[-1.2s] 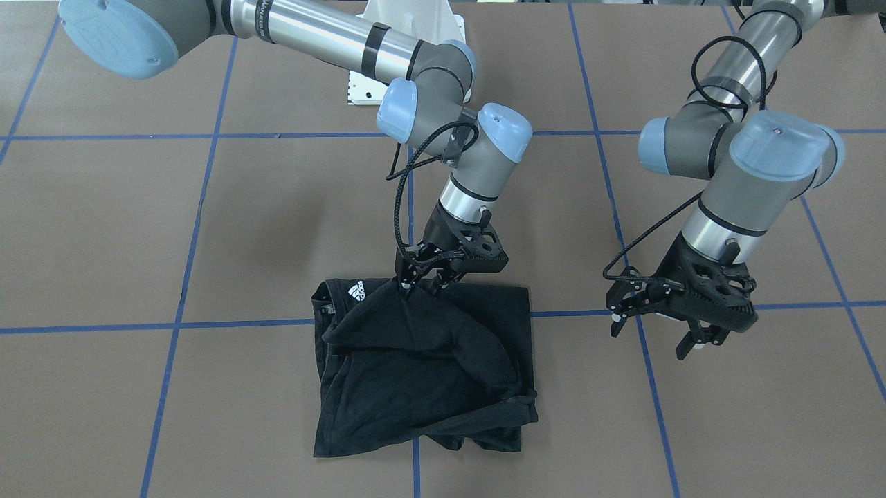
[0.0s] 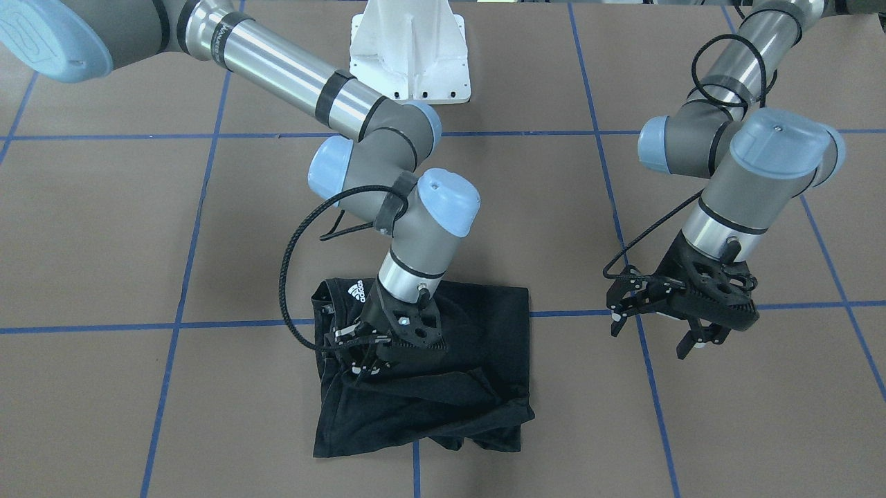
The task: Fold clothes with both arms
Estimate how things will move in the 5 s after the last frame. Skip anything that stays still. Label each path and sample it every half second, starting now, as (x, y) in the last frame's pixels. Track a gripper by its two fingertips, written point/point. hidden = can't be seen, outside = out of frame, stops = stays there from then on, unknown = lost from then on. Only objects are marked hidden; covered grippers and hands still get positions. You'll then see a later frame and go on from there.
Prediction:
robot's left gripper: (676, 354)/(615, 333) (677, 350)/(617, 329) (686, 314)/(625, 293) (741, 246)/(675, 225) outside/(807, 201) outside outside outside outside outside outside
robot's right gripper: (349, 404)/(348, 404) (381, 417)/(351, 413) (396, 372)/(335, 361) (284, 302)/(218, 299) (110, 219)/(38, 226) outside outside outside outside stops

